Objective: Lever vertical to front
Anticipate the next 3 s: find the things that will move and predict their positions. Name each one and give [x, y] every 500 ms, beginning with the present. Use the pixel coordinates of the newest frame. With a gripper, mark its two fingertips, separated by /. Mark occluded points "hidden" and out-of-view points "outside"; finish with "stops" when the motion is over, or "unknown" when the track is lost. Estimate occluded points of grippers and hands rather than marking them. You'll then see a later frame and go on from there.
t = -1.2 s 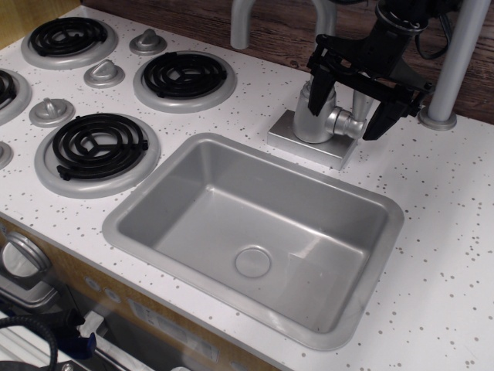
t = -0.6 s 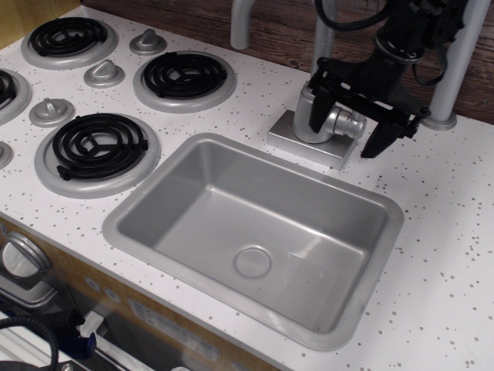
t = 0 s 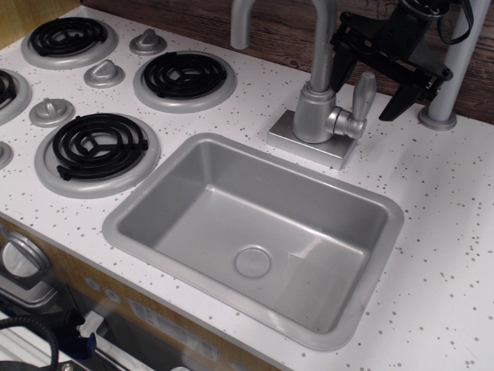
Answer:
silver faucet lever: [360, 105] [360, 105] [360, 106] [356, 116] [349, 131] [346, 141] [345, 145]
black robot gripper: [335, 92]/[384, 120] [341, 87]/[386, 115] [346, 87]/[379, 107] [341, 110]/[366, 122] [329, 141]/[355, 151] [322, 155]/[351, 165] [308, 159]/[352, 174]

